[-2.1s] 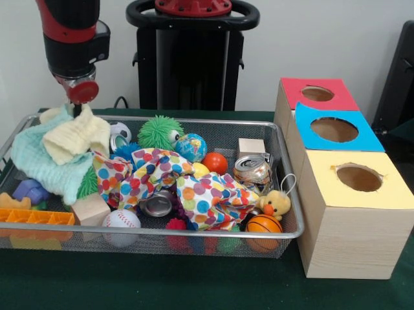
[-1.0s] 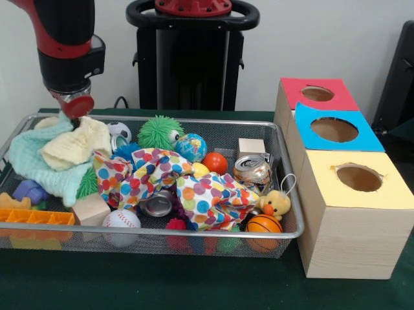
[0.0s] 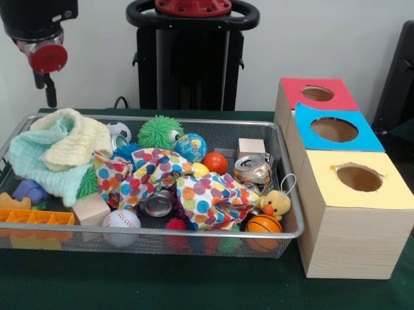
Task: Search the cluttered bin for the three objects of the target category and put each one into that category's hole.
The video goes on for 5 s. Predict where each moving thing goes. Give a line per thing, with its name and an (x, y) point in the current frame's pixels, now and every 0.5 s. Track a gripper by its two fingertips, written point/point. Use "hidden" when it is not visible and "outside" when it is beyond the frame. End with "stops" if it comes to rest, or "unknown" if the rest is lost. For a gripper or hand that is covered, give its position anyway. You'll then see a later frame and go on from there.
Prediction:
gripper: (48, 101)/(37, 88) (46, 102)/(34, 88) (79, 123)/(63, 109) (115, 158)/(96, 144) (114, 167)/(95, 153) (119, 162)/(101, 146) (156, 159)/(139, 144) (139, 176)/(124, 160) (120, 198)/(106, 182) (128, 198)/(115, 183) (134, 197)/(121, 182)

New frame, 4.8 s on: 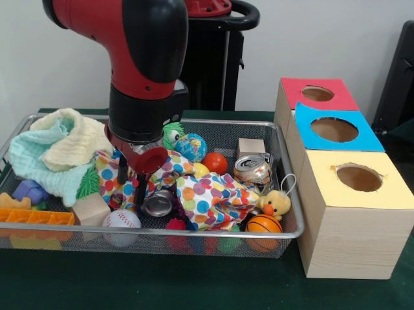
polka dot cloth: (155, 175) (156, 175) (157, 176) (154, 176) (153, 175) (153, 175) (153, 175) (158, 173) (169, 179) (174, 188) (173, 192)
crushed metal can: (157, 203) (157, 203) (157, 203) (157, 203) (157, 203) (157, 203) (157, 203) (157, 203) (156, 203) (151, 205) (147, 205)
gripper: (132, 198)/(119, 183) (137, 197)/(124, 182) (144, 191)/(144, 191) (124, 189)/(124, 189) (105, 188)/(96, 174) (112, 178)/(100, 163) (119, 172)/(107, 157) (127, 171)/(116, 156) (159, 181)/(147, 166) (173, 200)/(166, 192) (166, 203)/(166, 203)

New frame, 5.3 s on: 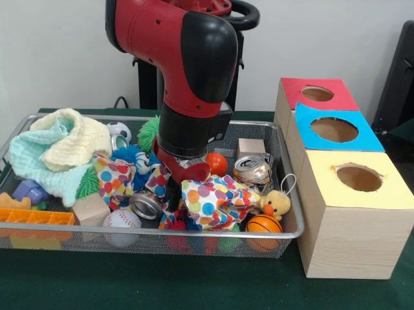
mint green cloth: (49, 162) (44, 160) (37, 156) (34, 153) stops
polka dot cloth: (173, 192) (149, 190) (111, 187) (85, 185) (87, 185) (90, 187) (98, 188) (111, 194) (132, 197) stops
polka dot cloth: (115, 181) (100, 178) (77, 171) (64, 164) (64, 164) (67, 165) (71, 166) (74, 167) stops
polka dot cloth: (217, 202) (210, 203) (203, 204) stops
crushed metal can: (147, 205) (125, 200) (104, 199) (105, 205) (106, 206) (107, 206) (106, 206) (101, 204) (98, 202) stops
white baseball: (122, 228) (112, 228) (95, 227) (82, 227) (83, 227) (85, 227) stops
wooden cube: (91, 216) (82, 216) (62, 214) (42, 210) (42, 210) (43, 209) stops
green spiky ball: (89, 183) (79, 185) (63, 185) (53, 183) (54, 183) (55, 183) (58, 185) (61, 187) stops
orange toy brick: (36, 224) (33, 224) (28, 225) stops
purple plastic toy: (31, 192) (27, 191) (17, 190) (6, 188) stops
gripper: (167, 203)/(167, 203) (156, 203)/(156, 203) (71, 198)/(71, 198) (56, 196)/(56, 196) (57, 198)/(56, 196) (59, 206)/(49, 190) (66, 199)/(55, 183) (72, 155)/(60, 139) (58, 128)/(46, 112) (68, 132)/(55, 116) (87, 146)/(73, 130)

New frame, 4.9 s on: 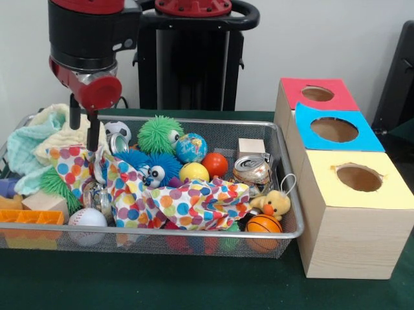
gripper: (86, 145)/(72, 129) (89, 155)/(74, 139) (100, 173)/(83, 157) (114, 188)/(95, 171) (127, 192)/(107, 175) (157, 185)/(135, 168) (199, 177)/(177, 159) (205, 181)/(184, 163) (162, 218)/(144, 199) (126, 232)/(113, 214) (139, 223)/(127, 206)

